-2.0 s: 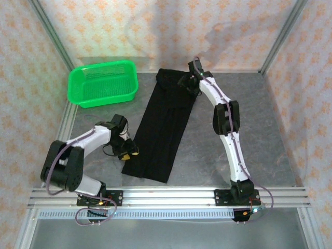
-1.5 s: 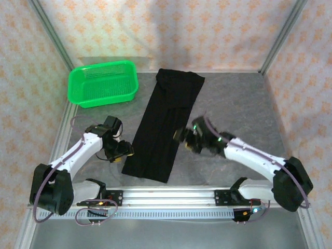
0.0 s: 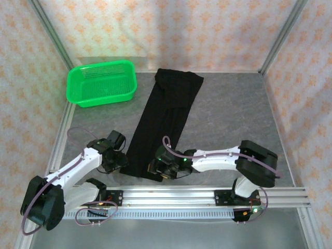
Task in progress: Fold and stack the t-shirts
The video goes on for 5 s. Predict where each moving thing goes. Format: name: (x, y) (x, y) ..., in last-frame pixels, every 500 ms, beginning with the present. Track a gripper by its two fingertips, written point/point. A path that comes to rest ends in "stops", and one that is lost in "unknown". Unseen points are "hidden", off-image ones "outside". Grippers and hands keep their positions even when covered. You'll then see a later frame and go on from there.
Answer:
black t-shirt: (161, 125) (161, 125) (162, 123) (165, 118) (167, 113) (170, 107) (170, 106) stops
robot's left gripper: (115, 168)/(124, 164) (120, 169)/(125, 166) (127, 165)/(128, 165) (130, 160)/(130, 160) (144, 134)/(144, 134) (143, 118)/(143, 118) (147, 111)/(147, 111) (149, 109)/(149, 108) (151, 106)/(151, 106) (148, 97)/(156, 92) (143, 113)/(146, 111)
robot's right gripper: (151, 170)/(161, 174) (153, 172)/(162, 175) (163, 173)/(163, 173) (171, 171)/(171, 171) (182, 146)/(182, 146) (182, 126)/(182, 126) (186, 122)/(186, 122) (186, 120)/(186, 120) (188, 120)/(188, 120) (189, 99)/(195, 105) (181, 119)/(182, 120)

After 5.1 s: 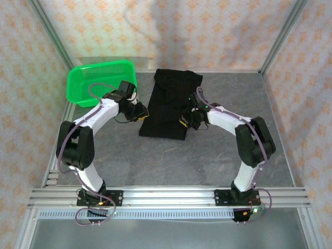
black t-shirt: (170, 104) (171, 103) (173, 103) (173, 102) (173, 102) (174, 102) (174, 103) (172, 115) (170, 127) (170, 126) (171, 121)
robot's left gripper: (144, 117)/(147, 115) (145, 129)/(148, 128) (138, 124)/(148, 120) (141, 134)/(150, 129) (145, 133)/(152, 128) (149, 131)/(153, 129) (151, 131)/(151, 131) (147, 150)/(147, 150) (141, 159)/(141, 159) (144, 132)/(144, 132) (149, 113)/(149, 113)
robot's right gripper: (182, 122)/(183, 123) (182, 111)/(187, 115) (186, 110)/(195, 117) (184, 131)/(191, 139) (183, 133)/(189, 138) (185, 130)/(187, 131) (191, 133)/(191, 133) (194, 156)/(194, 156) (190, 161)/(190, 161) (192, 133)/(192, 133) (192, 113)/(192, 113)

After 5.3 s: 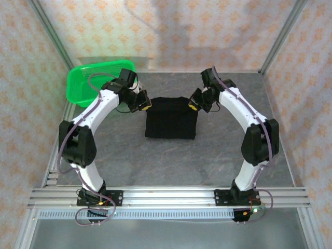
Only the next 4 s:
robot's left gripper: (149, 106)/(150, 106) (151, 98)/(151, 98) (147, 88)/(155, 82) (141, 100)/(152, 96) (114, 78)/(130, 74) (83, 105)/(103, 98) (88, 129)/(106, 123) (100, 118)/(118, 116) (100, 116)/(118, 114)
robot's right gripper: (192, 106)/(192, 106) (187, 99)/(187, 100) (190, 94)/(197, 99) (179, 104)/(188, 111) (176, 110)/(191, 116) (219, 119)/(238, 124) (233, 120)/(250, 128) (230, 114)/(247, 120) (227, 113)/(243, 118)

